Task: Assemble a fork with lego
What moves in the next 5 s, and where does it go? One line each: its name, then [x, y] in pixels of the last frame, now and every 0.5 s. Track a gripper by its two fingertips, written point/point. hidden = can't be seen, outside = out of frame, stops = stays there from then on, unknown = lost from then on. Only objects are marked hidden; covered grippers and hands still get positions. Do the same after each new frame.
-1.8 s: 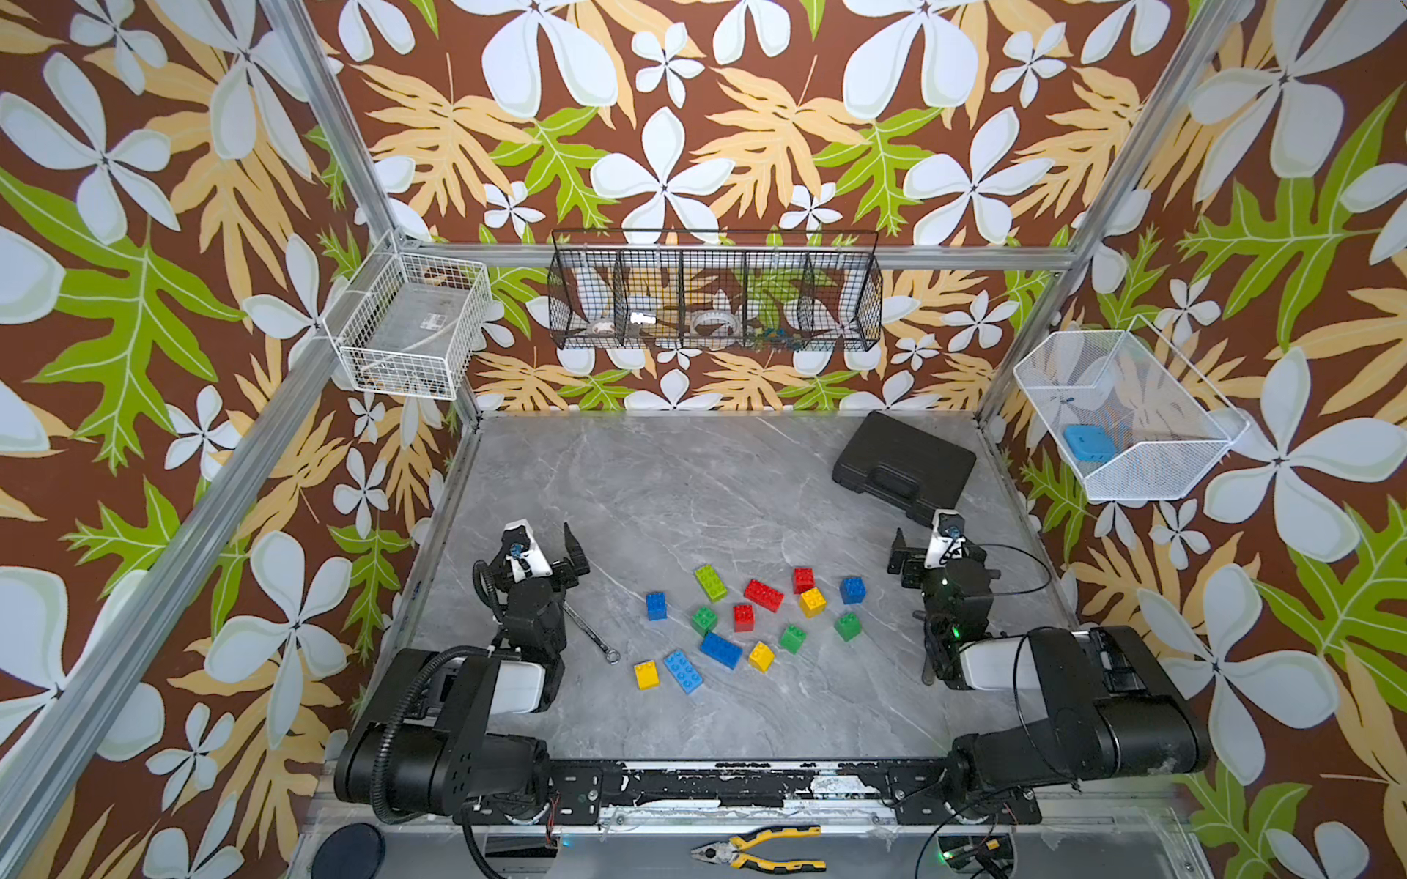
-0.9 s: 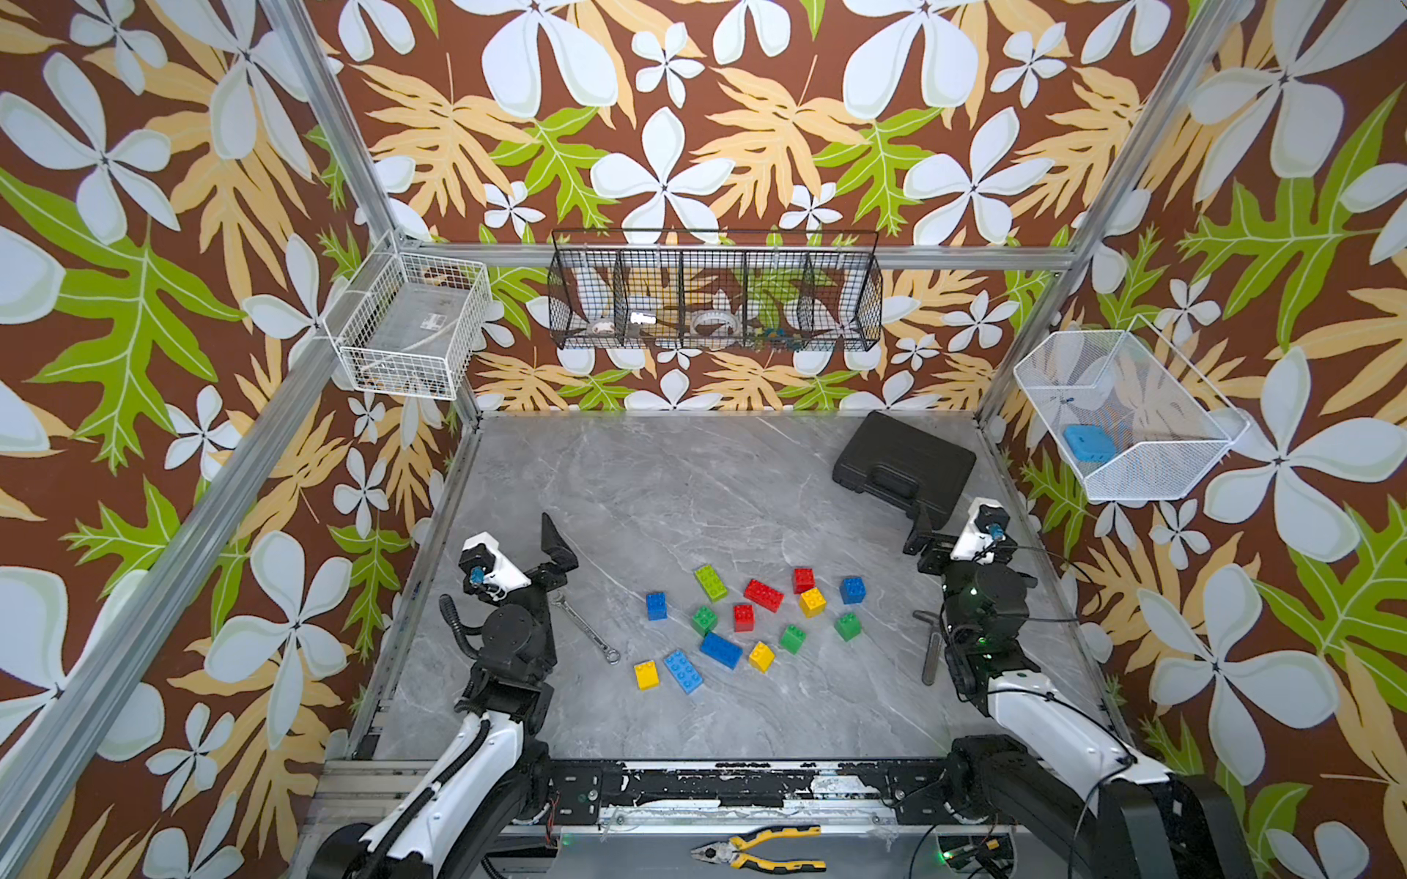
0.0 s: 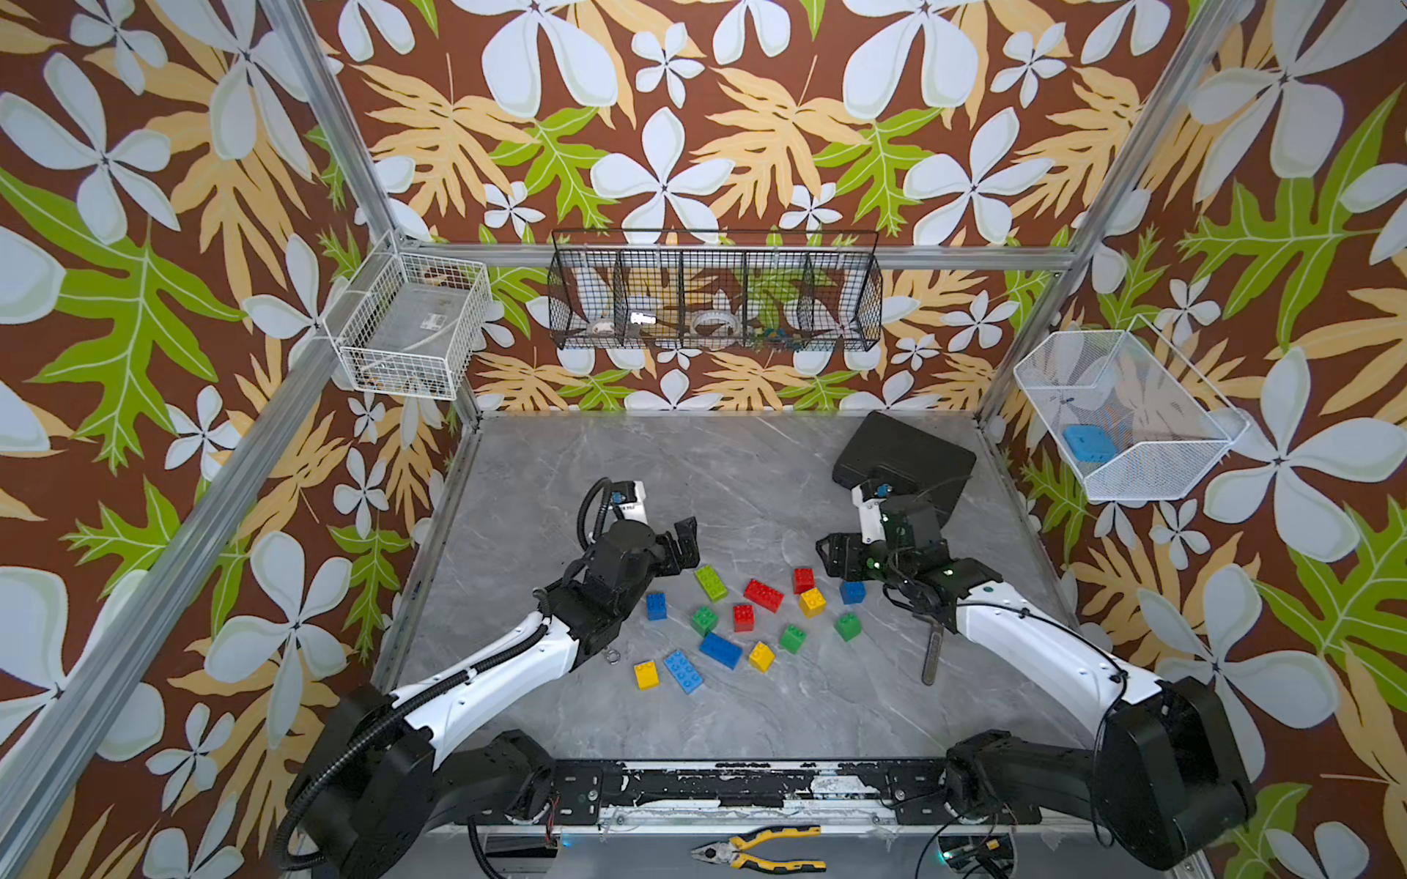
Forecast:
robot's left gripper: [641, 528]/[692, 521] [709, 562]/[756, 567] [716, 570]/[761, 574] [717, 571]/[761, 574] [715, 564]/[761, 566] [679, 581]/[720, 578] [661, 591]/[698, 587] stops
robot's right gripper: [818, 544]/[856, 544] [801, 593]/[830, 584] [797, 601]/[821, 592] [802, 603]/[820, 596] [808, 587]/[824, 581] [764, 589]/[782, 587] [734, 602]/[752, 600] stops

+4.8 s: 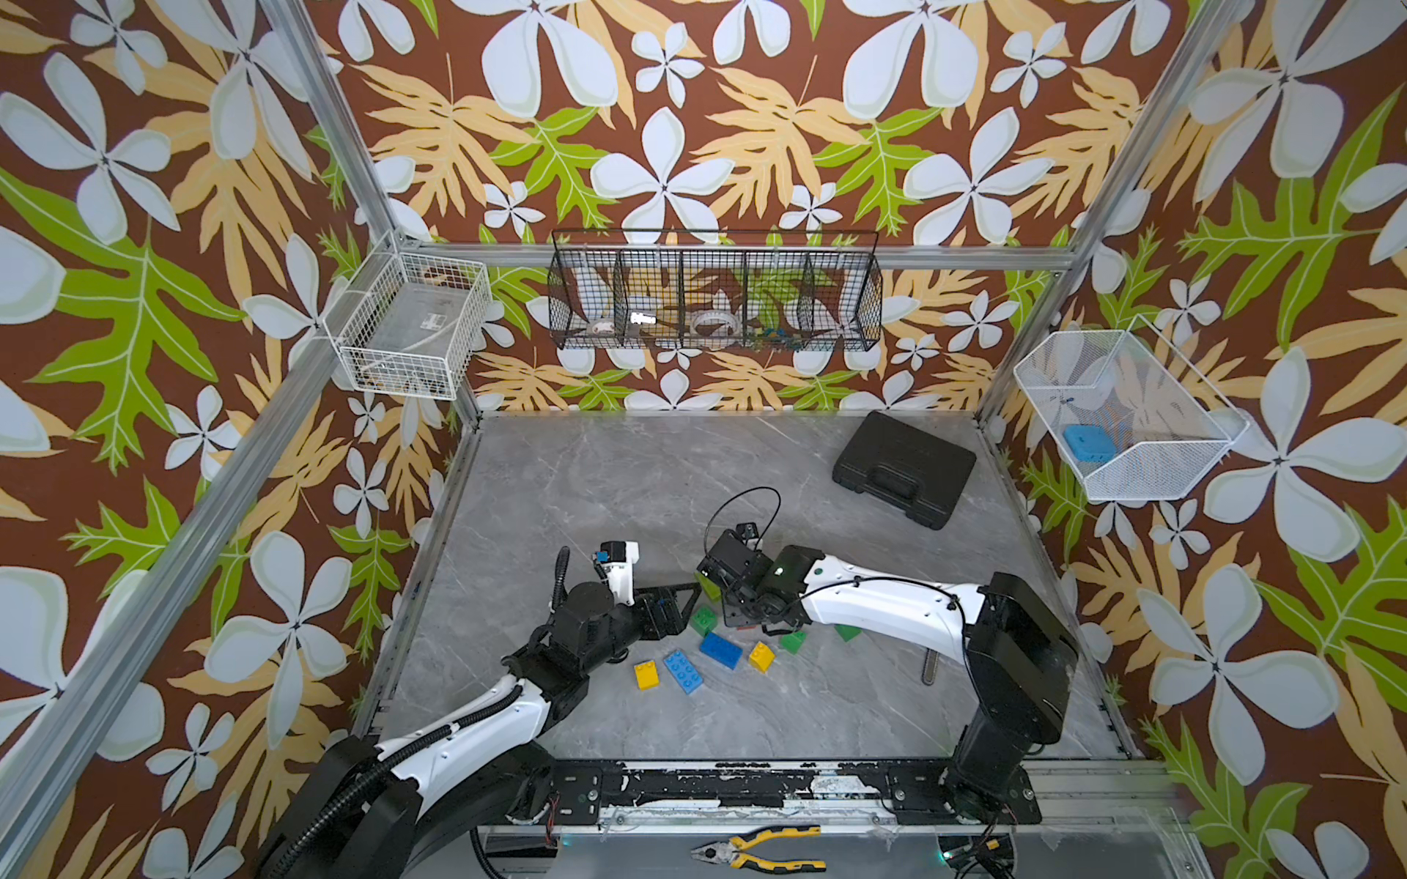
robot's left gripper: [662, 590]/[698, 587] [661, 590]/[697, 586] [658, 589]/[694, 584] [662, 573]/[700, 569] [694, 566]/[732, 567] [671, 562]/[708, 557] [668, 554]/[708, 548] [628, 565]/[666, 553] [634, 573]/[664, 559] [640, 588]/[671, 577] [641, 587]/[672, 576]
robot's right gripper: [739, 607]/[757, 604] [739, 610]/[758, 609] [742, 616]/[760, 613] [736, 589]/[753, 584] [769, 565]/[786, 561] [736, 563]/[751, 555] [721, 548]/[769, 527] [686, 541]/[712, 526] [692, 577]/[717, 563] [698, 592]/[720, 580] [701, 597]/[724, 585]

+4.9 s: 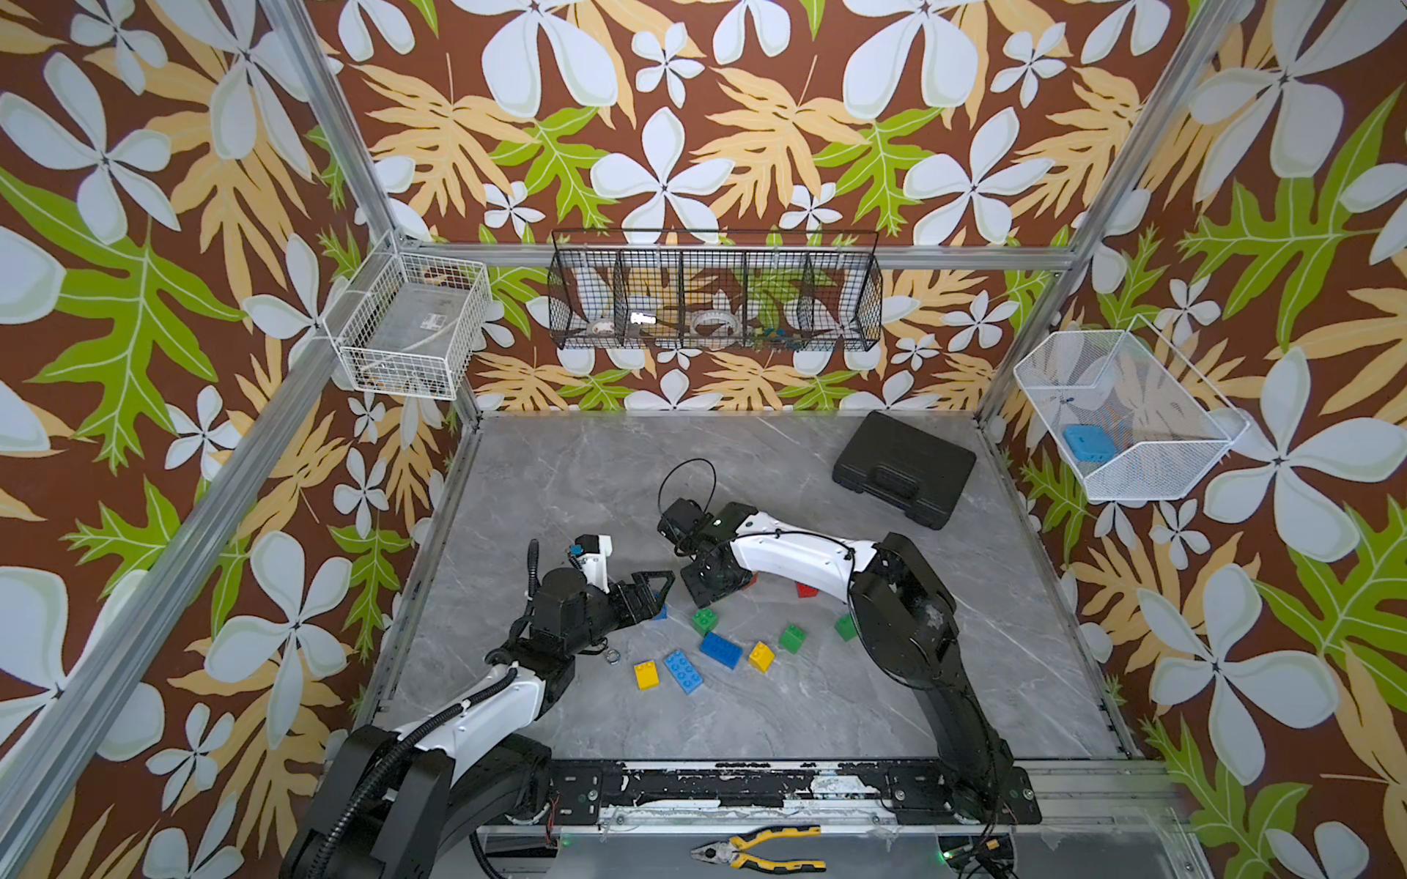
robot's left gripper: [641, 587]/[672, 576] [642, 585]/[673, 575] [646, 564]/[678, 557] [684, 567]/[716, 561] [690, 569]/[720, 562] [691, 569]/[721, 562] [691, 570]/[721, 563] [690, 570]/[720, 564] [689, 570]/[719, 564] [682, 561]/[713, 557] [681, 543]/[714, 539]
robot's right gripper: [701, 597]/[725, 584] [701, 598]/[721, 588] [700, 564]/[717, 557] [734, 550]/[750, 543] [736, 552]/[751, 544] [737, 551]/[751, 543] [738, 555]/[752, 547] [738, 557]/[752, 549] [735, 558]/[754, 548] [723, 543]/[769, 521] [745, 525]/[782, 514]

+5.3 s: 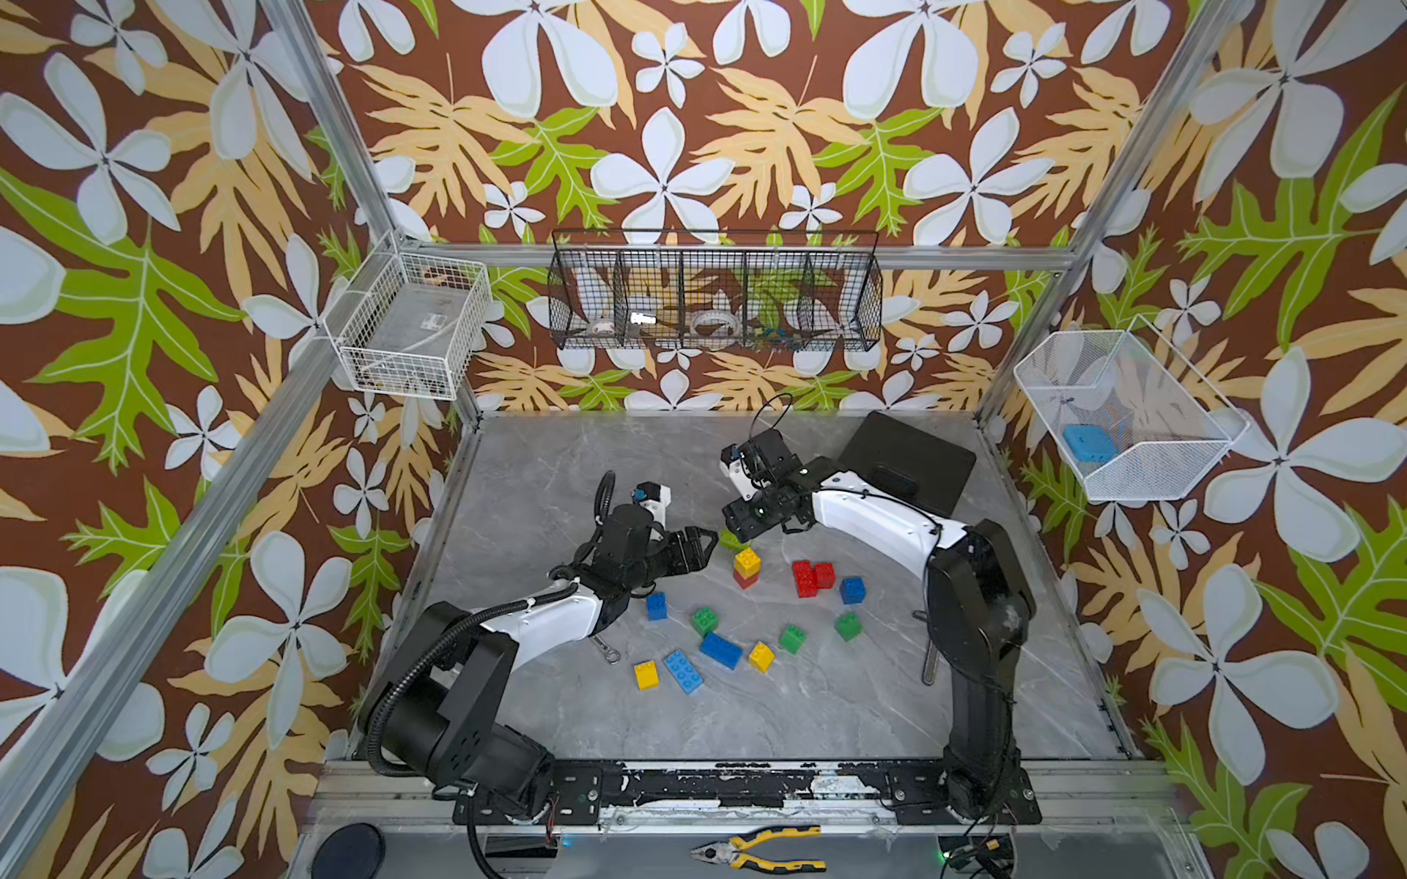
robot's left gripper: [685, 542]/[716, 536] [675, 545]/[703, 536] [676, 549]/[703, 540] [692, 544]/[718, 537] [714, 513]/[742, 509] [720, 521]/[747, 518] [721, 524]/[747, 521] [714, 525]/[741, 523] [696, 561]/[719, 555] stops
robot's right gripper: [728, 526]/[758, 509] [715, 538]/[739, 517] [723, 548]/[741, 532] [738, 539]/[750, 532] [771, 533]/[786, 529] [774, 540]/[795, 534] [778, 541]/[795, 537] [779, 530]/[795, 526] [740, 550]/[754, 542] stops

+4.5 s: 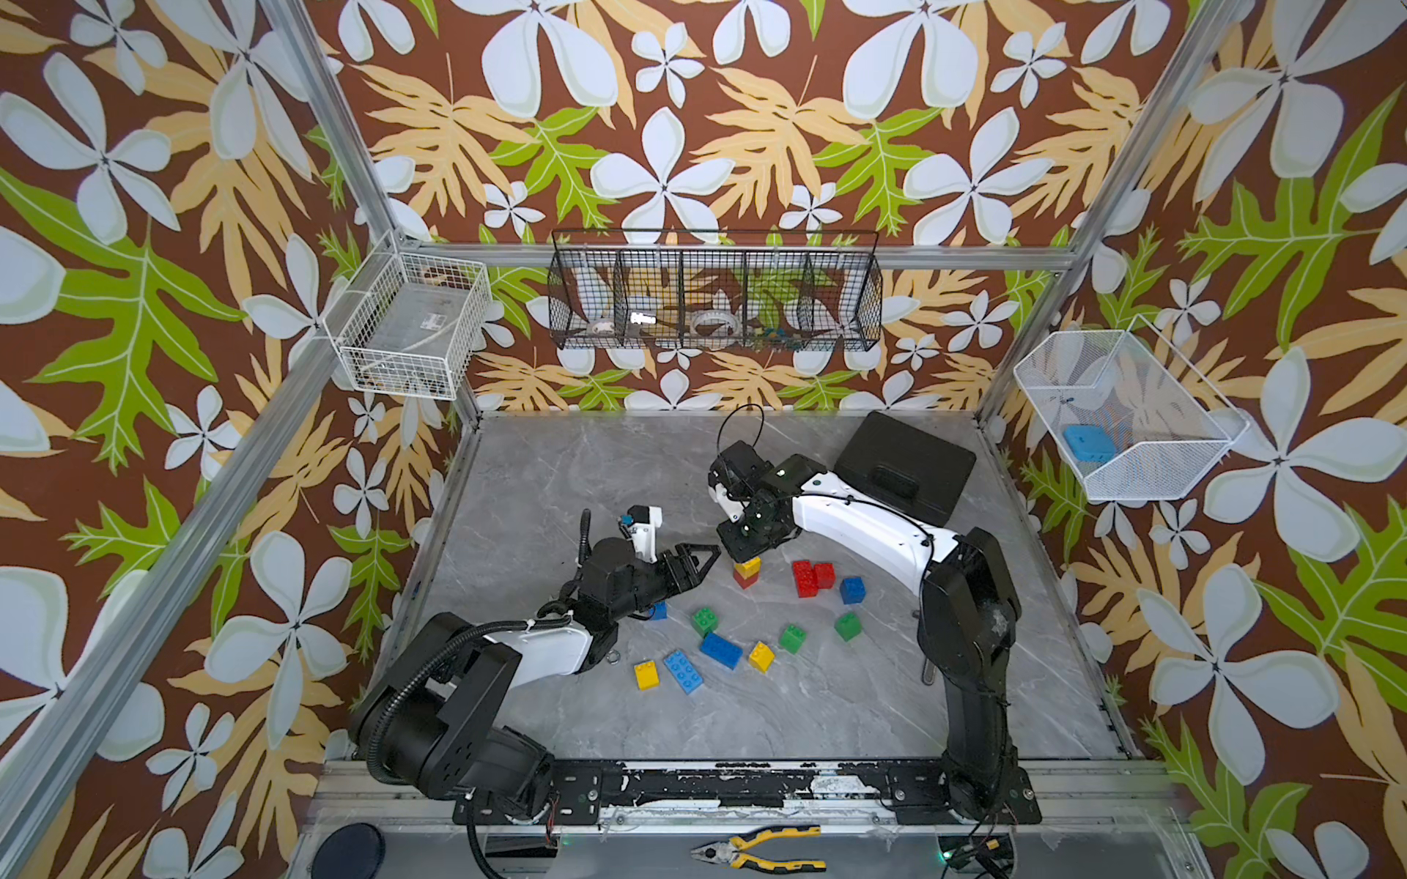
robot's left gripper: [698, 559]/[718, 550] [702, 559]/[722, 550] [704, 560]/[724, 552] [705, 560]/[725, 552] [705, 561]/[725, 553] [707, 556]/[727, 549] [702, 548]/[721, 538] [713, 541]/[727, 530] [720, 539]/[733, 529] [729, 543]/[740, 534] [731, 543]/[739, 536]

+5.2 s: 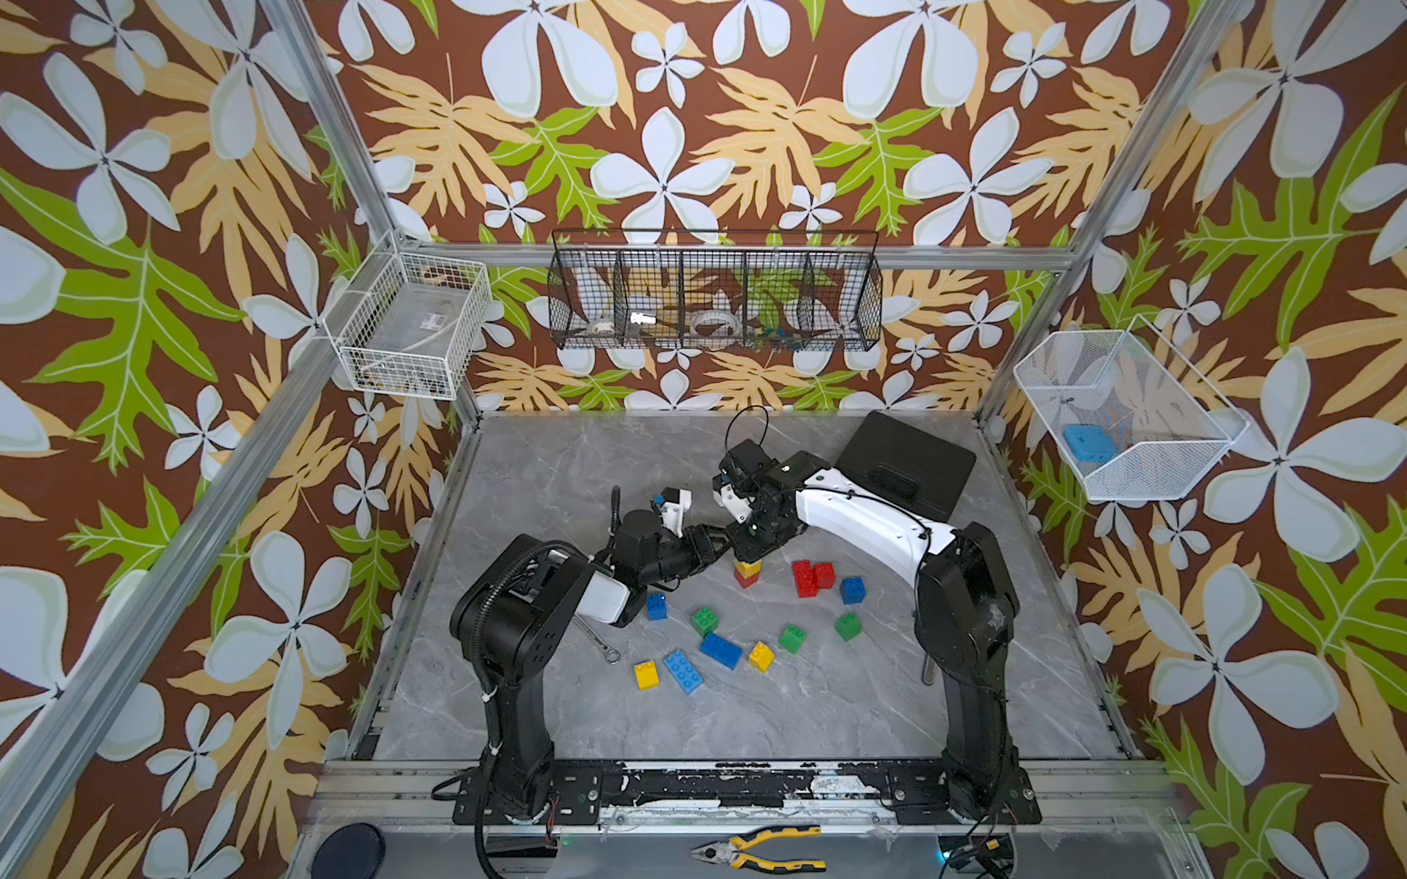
robot's left gripper: [731, 543]/[739, 537] [733, 543]/[739, 538] [734, 545]/[740, 540] [734, 545]/[741, 540] [733, 546]/[741, 540] [731, 540]/[745, 529] [722, 532]/[739, 520] [705, 554]/[724, 541] stops

